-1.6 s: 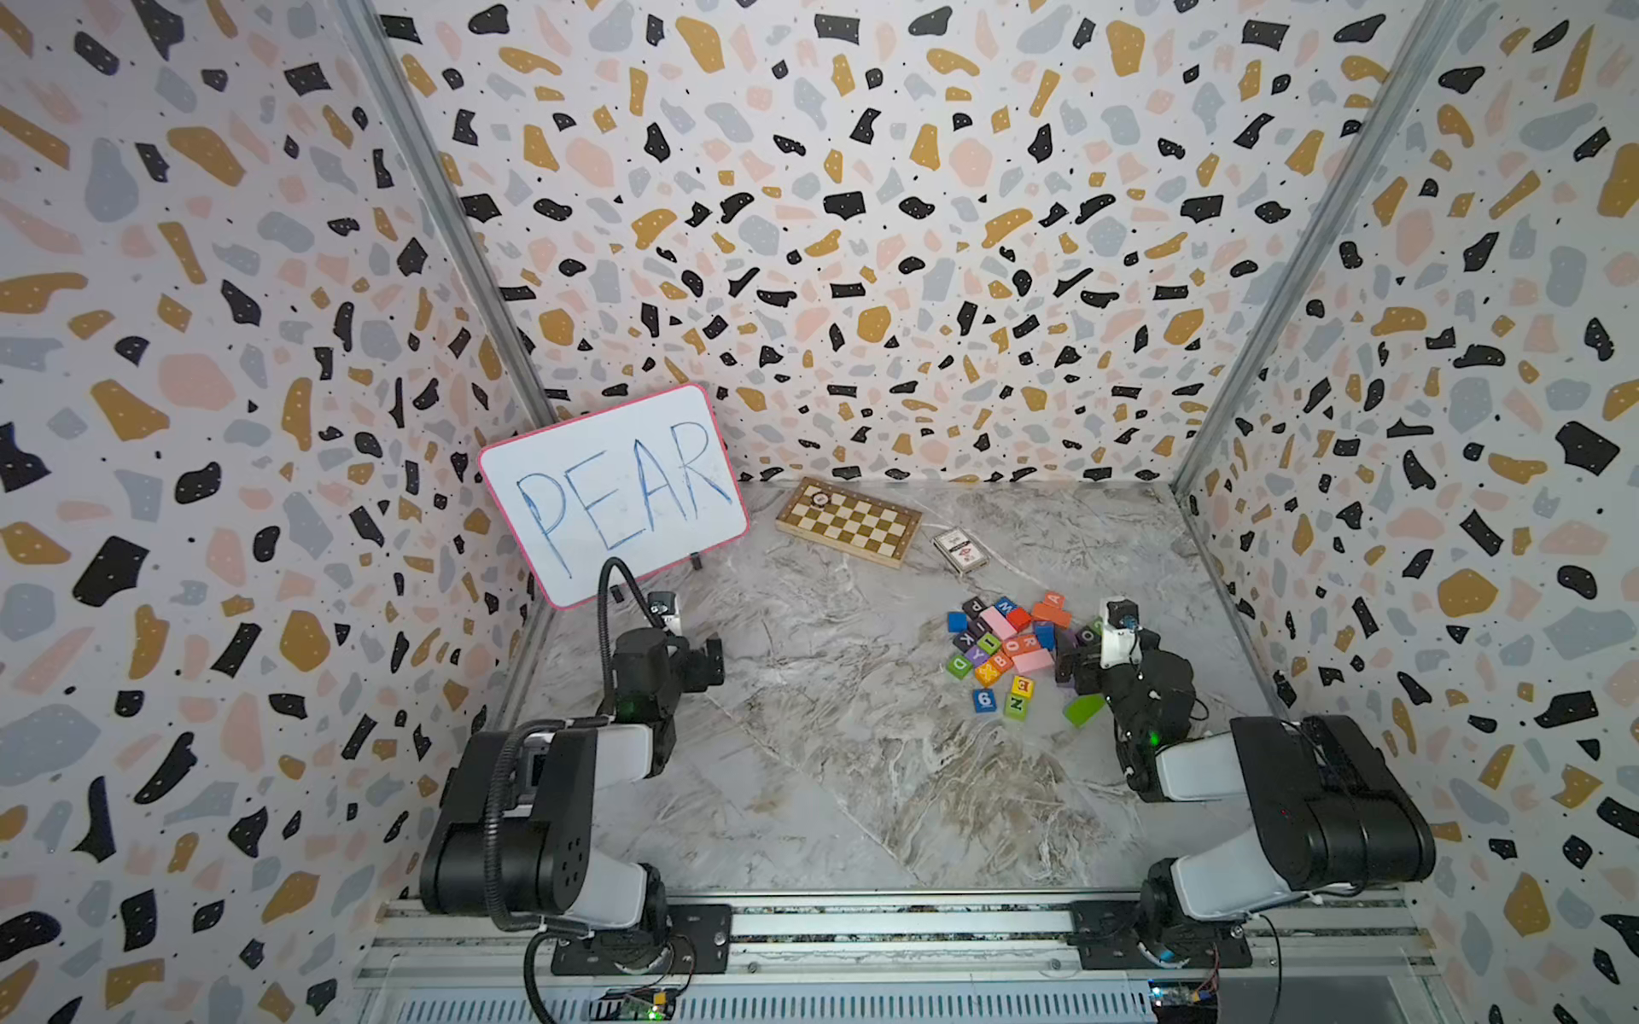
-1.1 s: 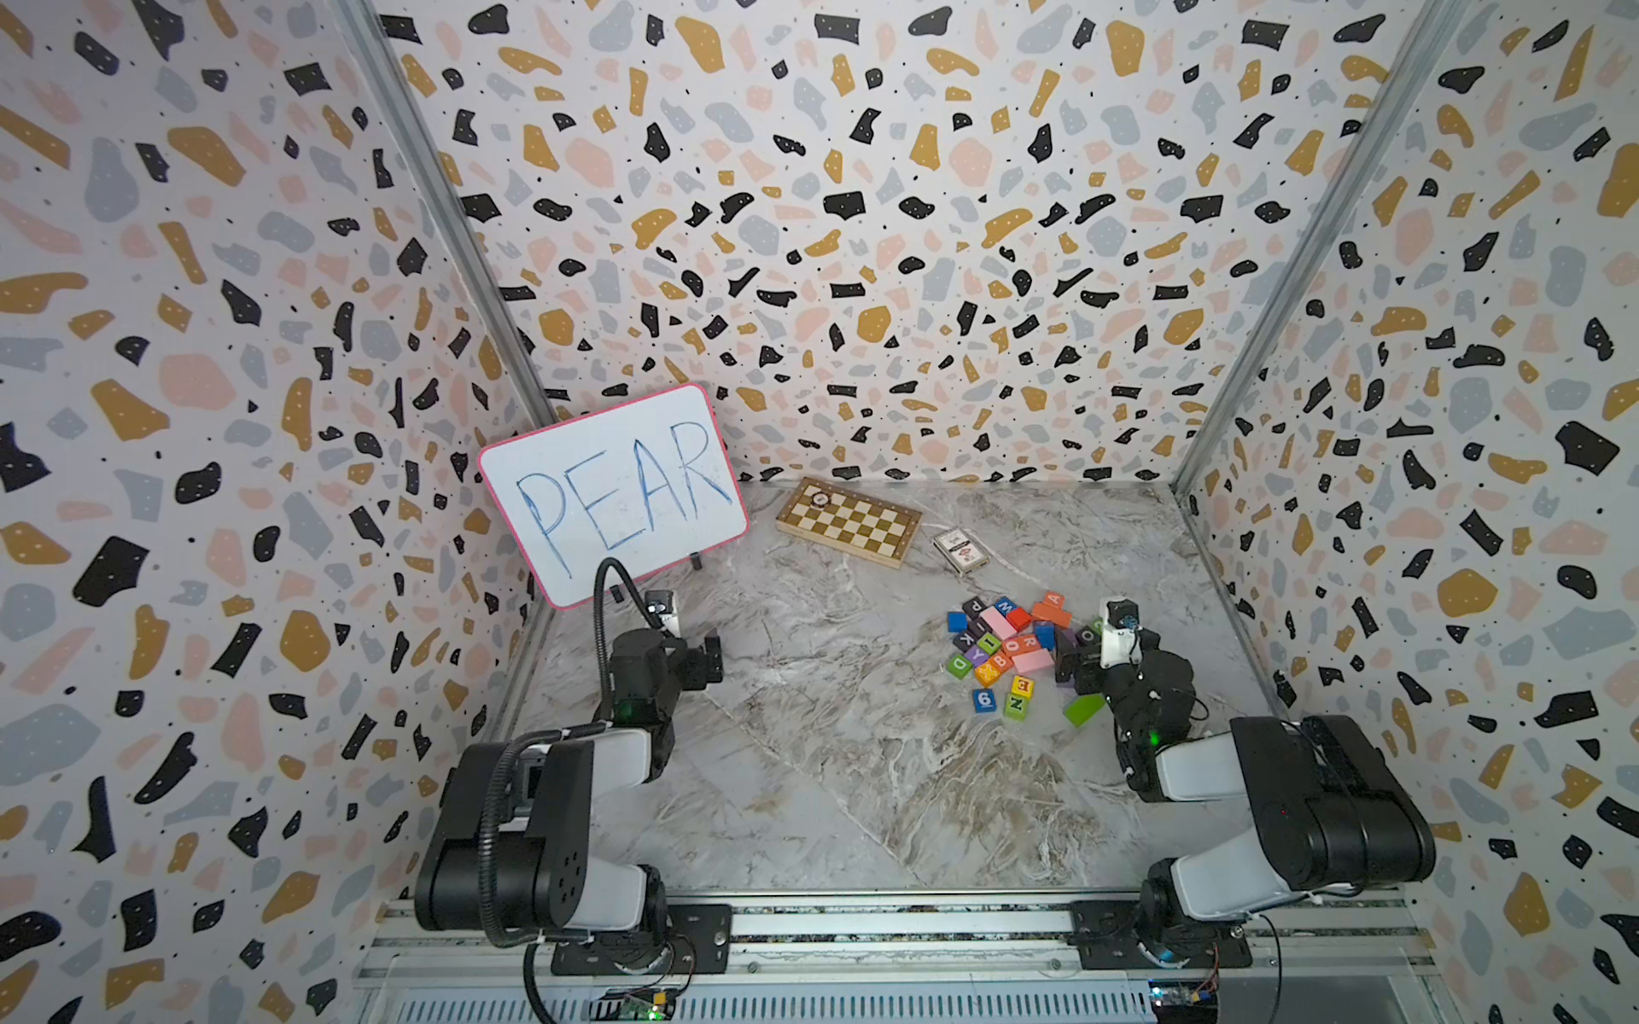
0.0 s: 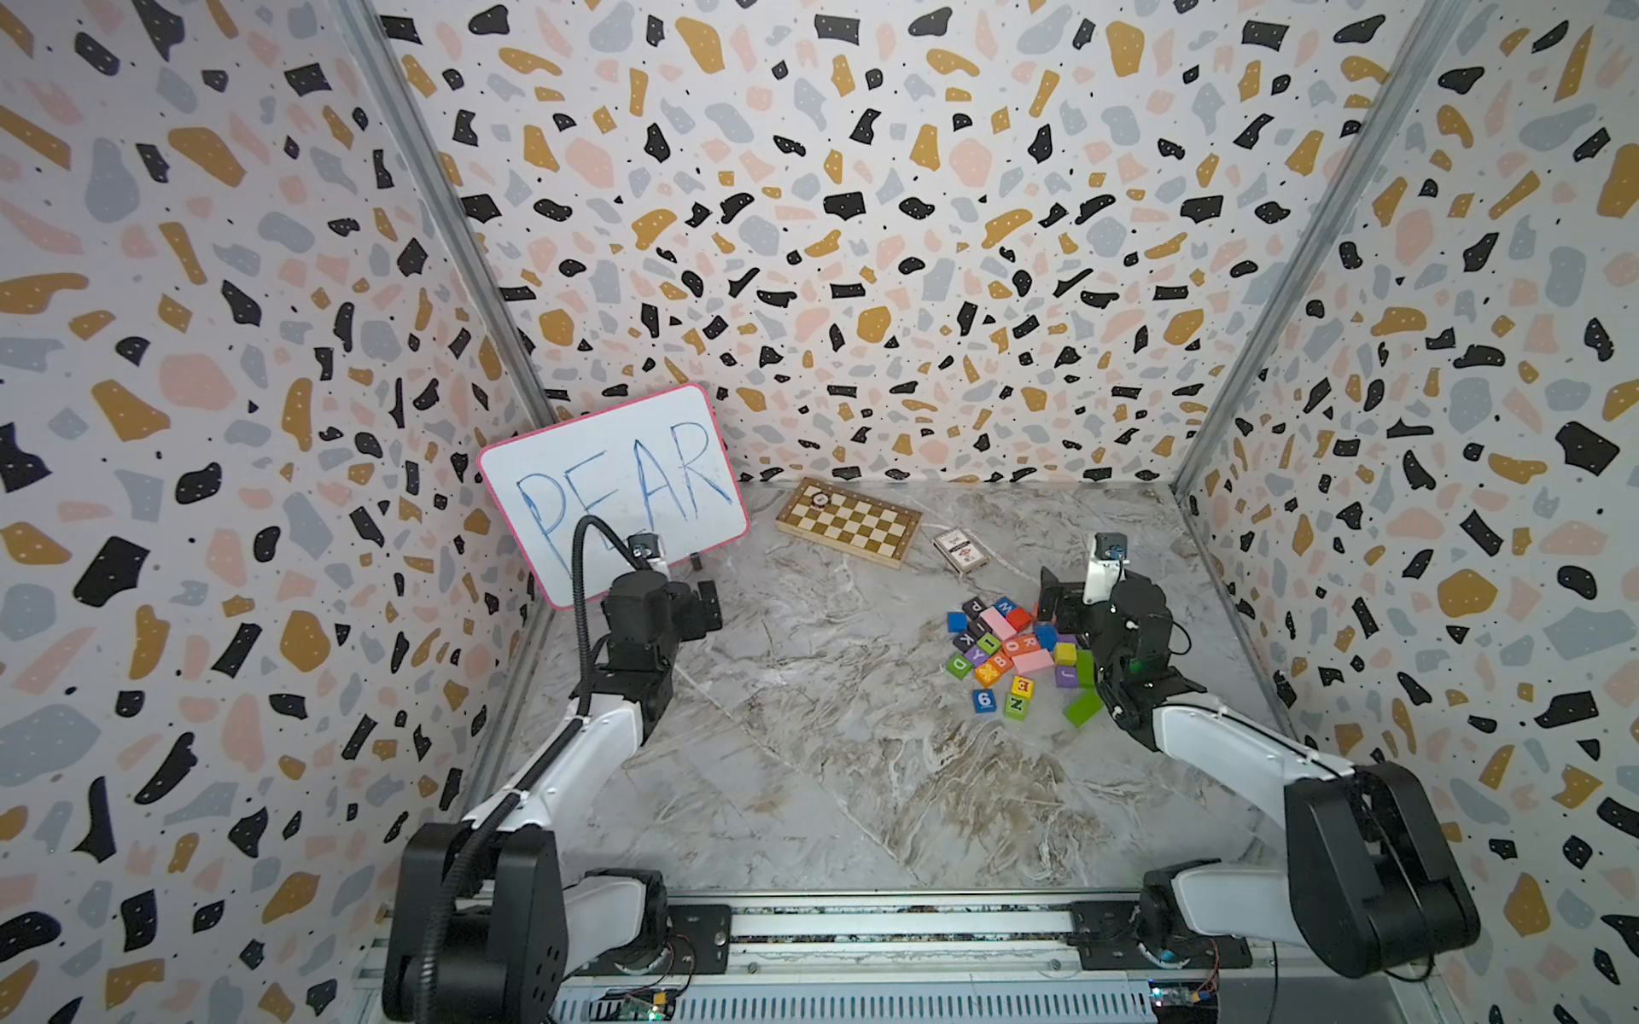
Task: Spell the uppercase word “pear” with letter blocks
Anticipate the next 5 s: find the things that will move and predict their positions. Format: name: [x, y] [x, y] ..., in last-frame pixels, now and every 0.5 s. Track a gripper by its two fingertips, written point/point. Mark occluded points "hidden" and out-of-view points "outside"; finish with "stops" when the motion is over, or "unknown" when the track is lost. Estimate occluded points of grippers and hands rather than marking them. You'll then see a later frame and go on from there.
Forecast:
left gripper: [709, 584]/[666, 584] [766, 598]/[739, 615] [822, 611]/[813, 646] [863, 612]/[858, 655] [876, 614]/[871, 658] [896, 607]/[891, 650] stops
right gripper: [1045, 571]/[1088, 571] [1016, 599]/[1039, 583] [987, 626]/[990, 594] [1001, 632]/[999, 594] [1007, 643]/[1001, 602] [1037, 604]/[1045, 568] [1027, 607]/[1037, 571] [1011, 612]/[1018, 576] [995, 611]/[1001, 576] [980, 610]/[983, 576] [973, 613]/[970, 582]

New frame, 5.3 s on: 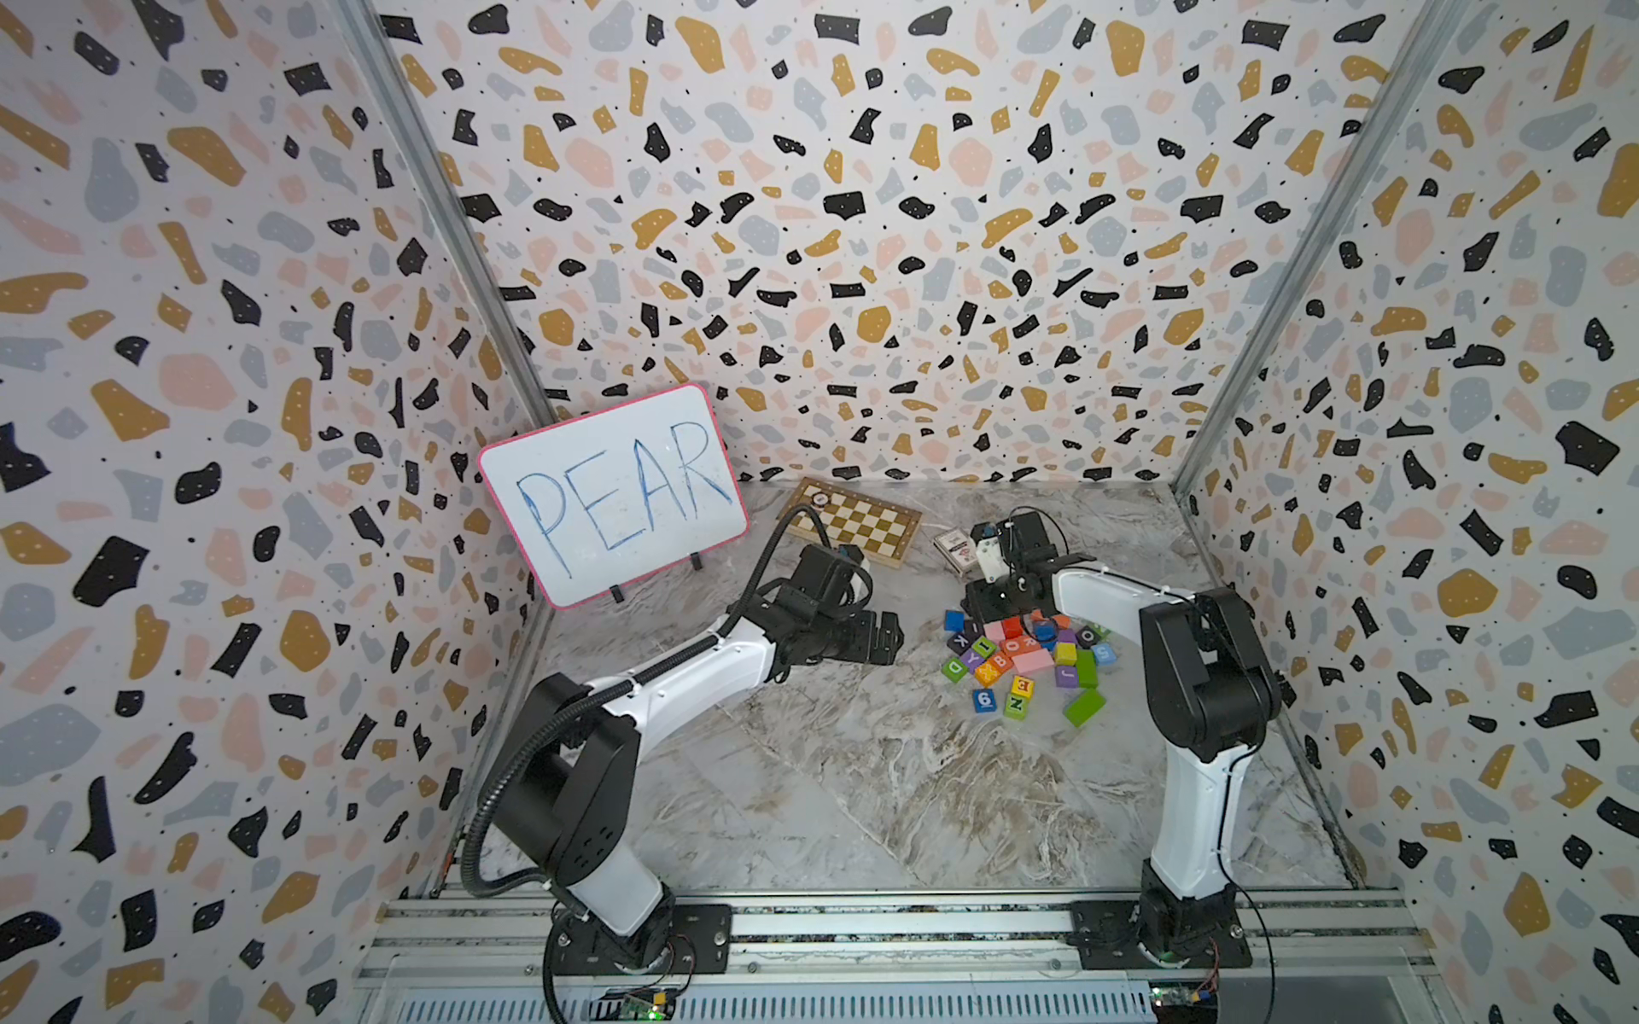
dark letter P block: [973, 607] [973, 607] hidden hidden hidden hidden hidden hidden [825, 699] hidden hidden
left gripper: [896, 617]/[891, 660] [894, 617]/[891, 660] [891, 619]/[886, 664] [876, 628]/[871, 674] [843, 648]/[840, 694] [803, 663]/[807, 708] [763, 678]/[773, 722] [771, 668]/[784, 709] [776, 666]/[786, 709] [814, 666]/[815, 708] [838, 667]/[833, 707]
right gripper: [976, 620]/[966, 591] [978, 617]/[968, 596] [977, 615]/[966, 595] [965, 618]/[955, 598] [940, 627]/[927, 607] [884, 686]/[869, 667] [827, 745]/[812, 727] [837, 732]/[822, 712] [860, 732]/[835, 699] [878, 723]/[854, 691] [891, 717]/[867, 686]

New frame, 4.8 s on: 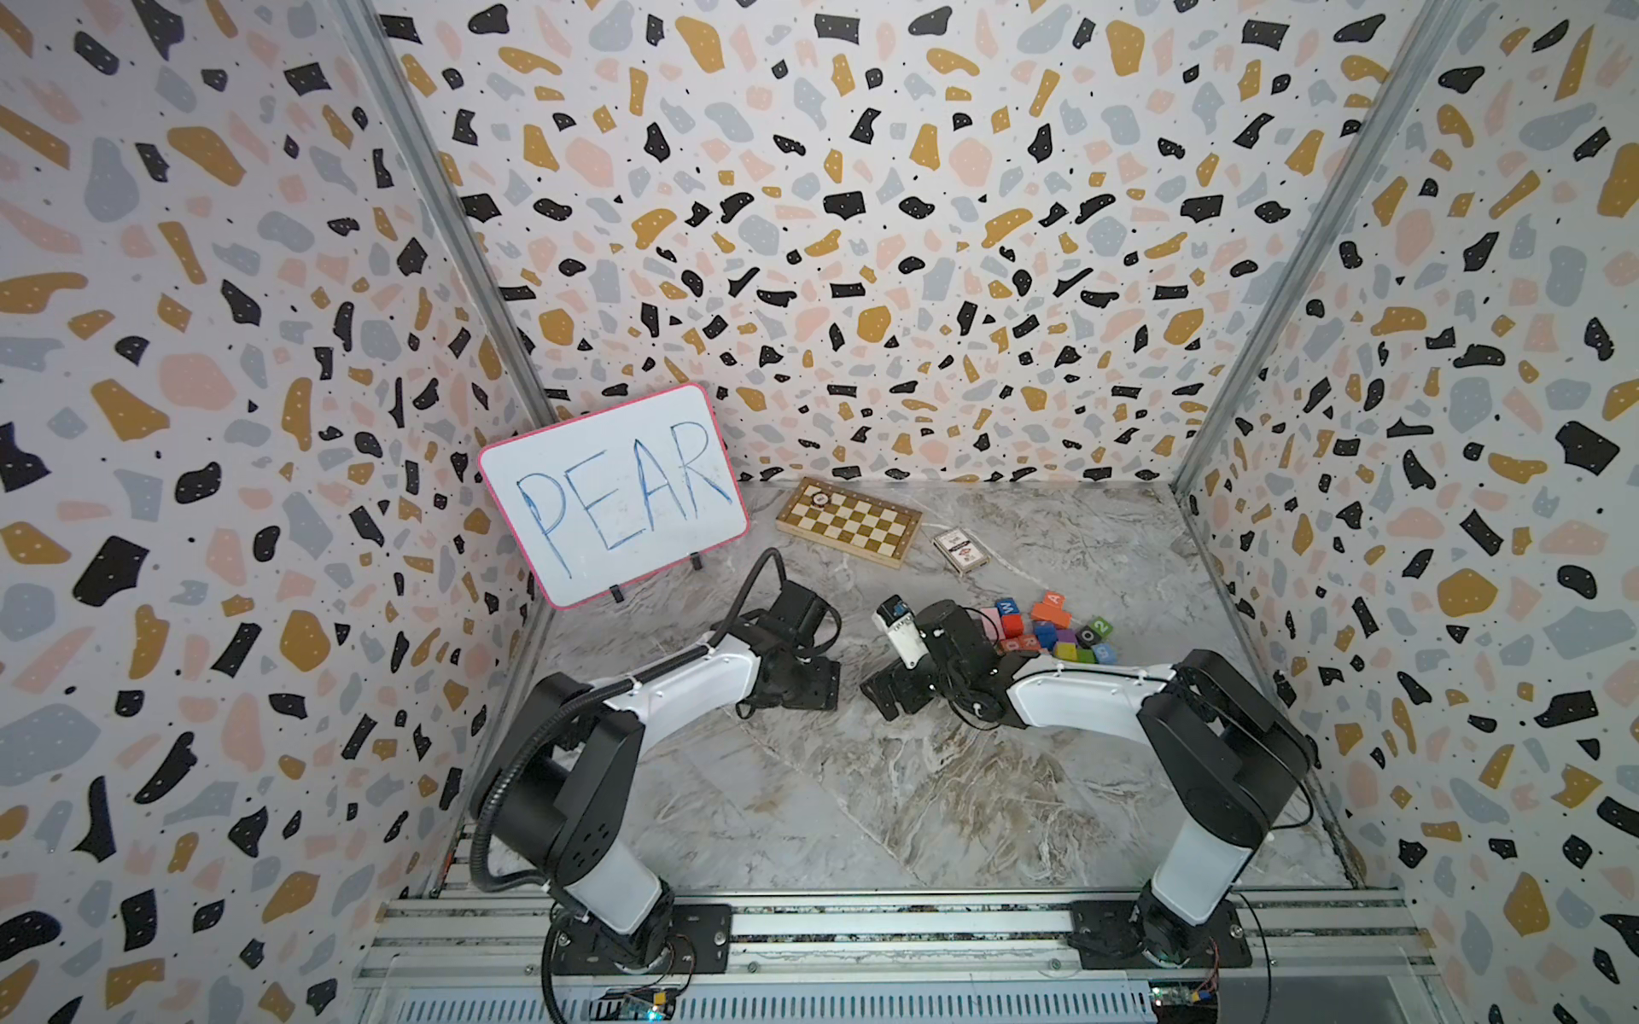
left gripper: [837, 666]/[832, 707] [840, 670]/[833, 707] [842, 675]/[835, 707] [835, 681]/[830, 705] [805, 665]/[800, 686] [763, 633]/[760, 653] [738, 621]/[735, 641] [725, 627]/[720, 648] [725, 625]/[720, 648] [740, 612]/[720, 643] [791, 624]/[785, 664]
right gripper: [889, 717]/[866, 686] [894, 718]/[870, 686] [900, 719]/[875, 686] [901, 719]/[876, 686] [900, 718]/[874, 686] [896, 715]/[870, 683] [893, 713]/[867, 681] [891, 712]/[866, 681] [891, 712]/[866, 681] [901, 707]/[873, 673] [982, 680]/[977, 641]

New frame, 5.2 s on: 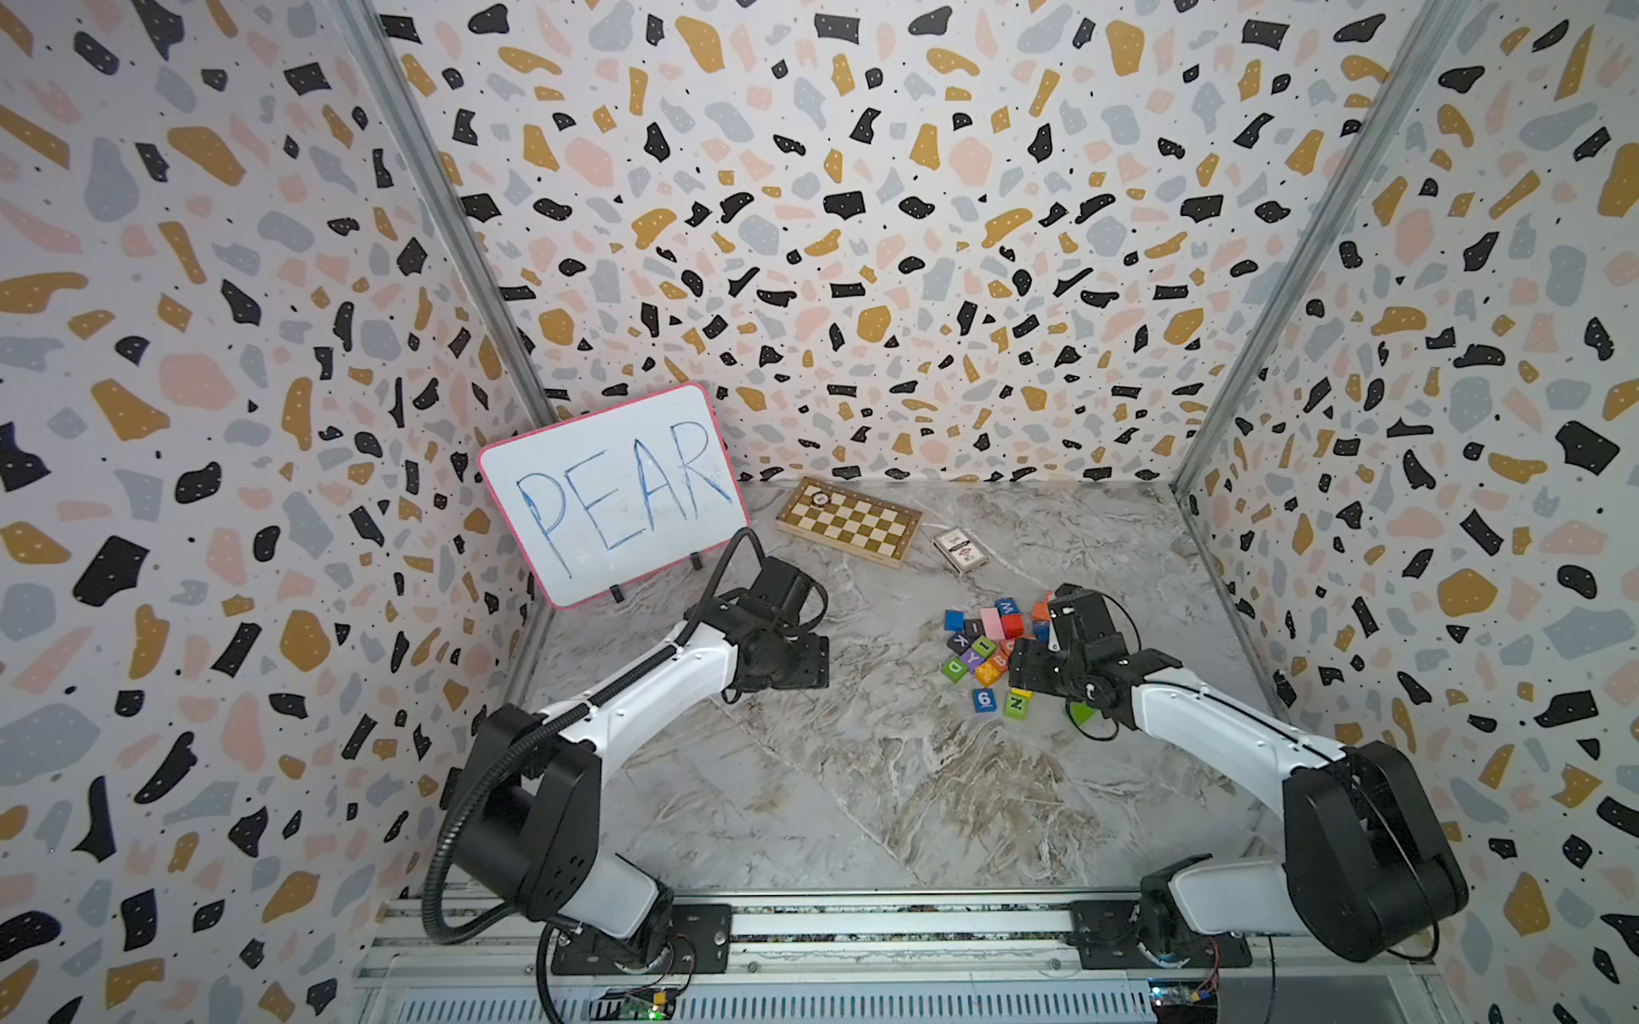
yellow letter E block: [1022, 686] hidden hidden hidden hidden hidden hidden [825, 686] stops
left gripper: [825, 643]/[822, 684] [840, 645]/[837, 689] [845, 645]/[843, 689] [842, 644]/[840, 688] [823, 640]/[824, 683] [771, 638]/[780, 679] [763, 635]/[775, 676] [765, 635]/[780, 676] [770, 636]/[785, 674] [799, 650]/[806, 691] [842, 644]/[839, 685]
right gripper: [1014, 686]/[1019, 645] [1017, 701]/[1019, 663] [1017, 699]/[1019, 676] [1007, 696]/[1008, 673] [952, 688]/[946, 665] [867, 703]/[855, 683] [828, 721]/[813, 700] [840, 724]/[819, 696] [856, 716]/[832, 683] [860, 707]/[837, 676] [886, 715]/[863, 682]

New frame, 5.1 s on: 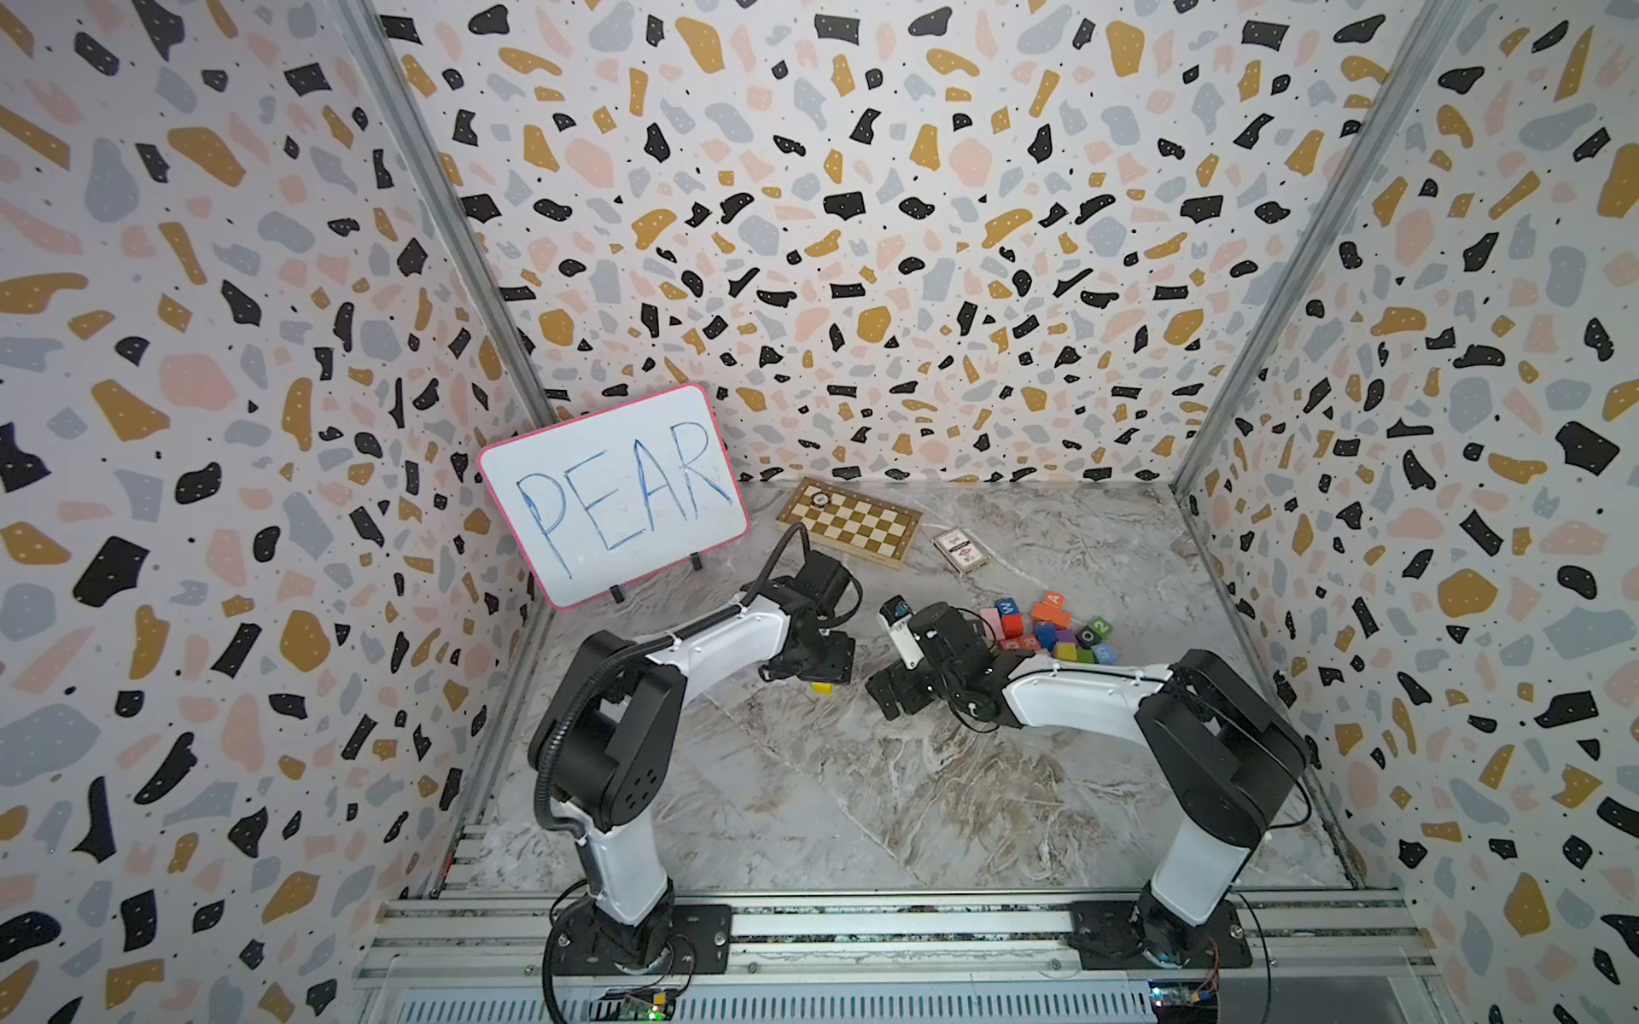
yellow letter E block: [825, 684] hidden [822, 684] [811, 677] [761, 614] [748, 622] [743, 632] stops
left gripper: [850, 643]/[845, 684] [845, 660]/[837, 694] [832, 671]/[827, 691] [819, 665]/[813, 684] [771, 612]/[750, 614] [761, 620]/[738, 622] [755, 630]/[732, 632] stops
right gripper: [891, 717]/[868, 684] [894, 722]/[871, 689] [894, 722]/[871, 689] [890, 721]/[867, 688] [832, 707]/[809, 673] stops

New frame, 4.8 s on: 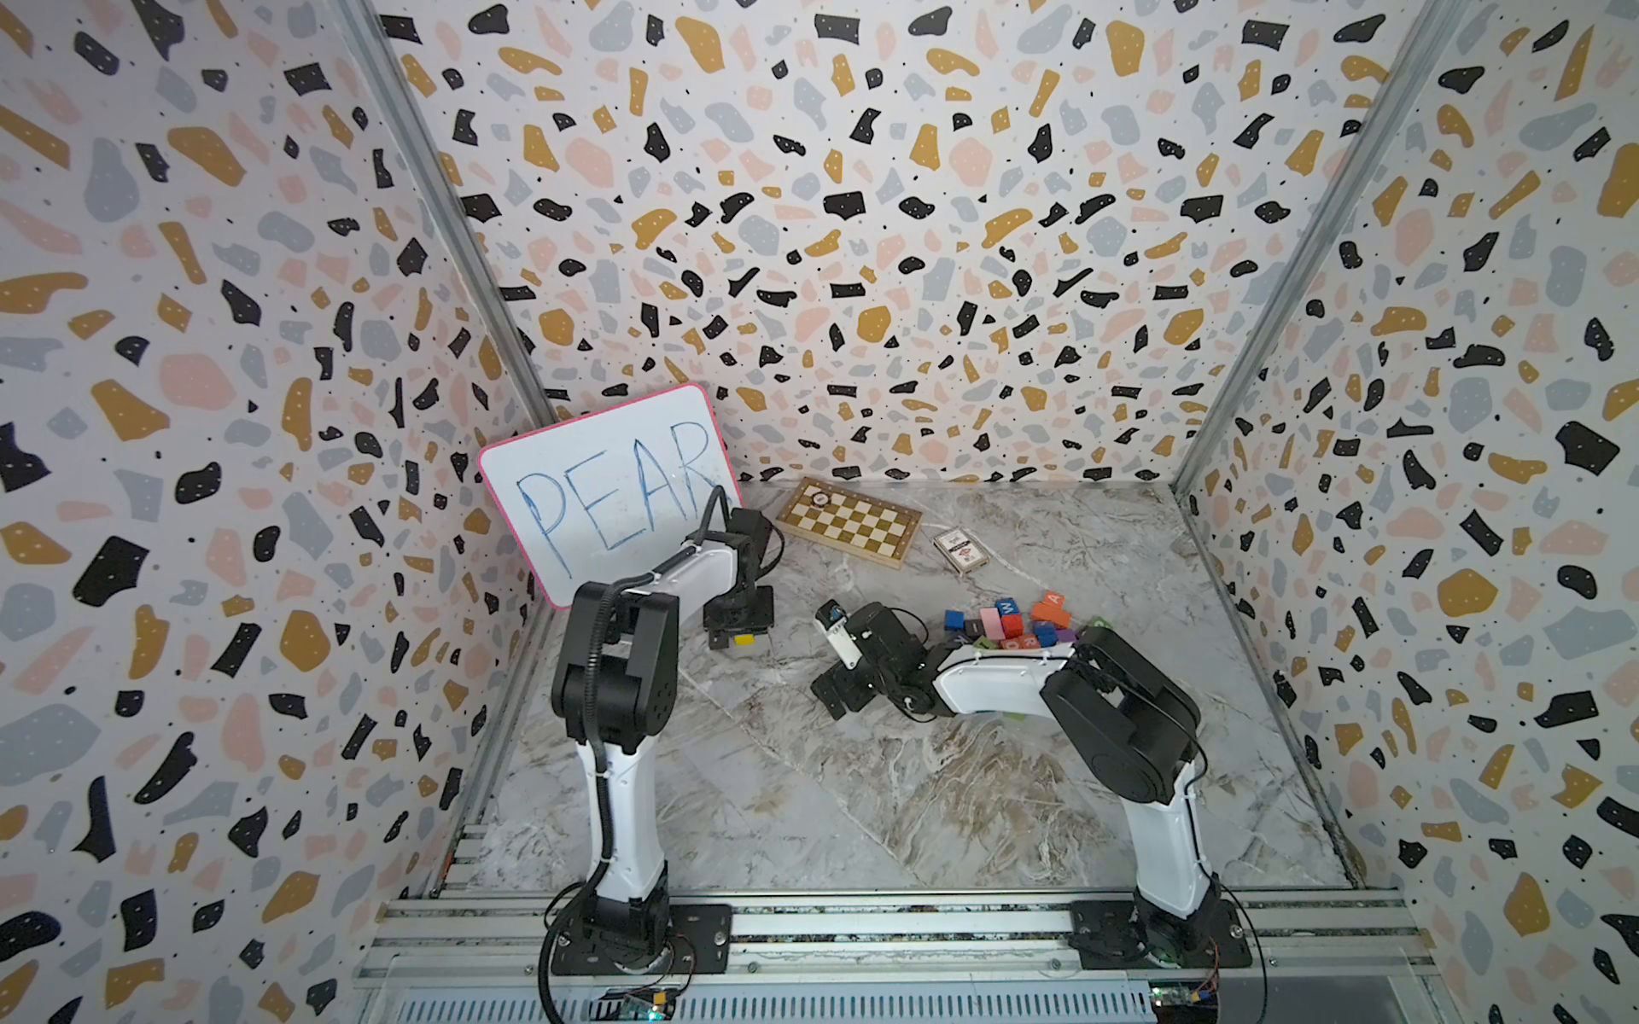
left gripper: [763, 630]/[727, 632] [763, 621]/[721, 626] [776, 600]/[762, 631] [822, 596]/[817, 638] [847, 596]/[843, 640] [850, 596]/[845, 640] [849, 598]/[845, 641] [848, 602]/[845, 643] [850, 602]/[845, 643] [838, 615]/[836, 658] [820, 640]/[824, 684]
right gripper: [835, 714]/[812, 684] [839, 701]/[814, 670] [931, 674]/[912, 637] [1006, 609]/[1006, 573] [1050, 593]/[1039, 564] [1062, 605]/[1037, 579] [1062, 609]/[1038, 586] [1060, 612]/[1040, 594] [1057, 610]/[1037, 592] [1027, 605]/[1010, 588] [923, 640]/[907, 627]

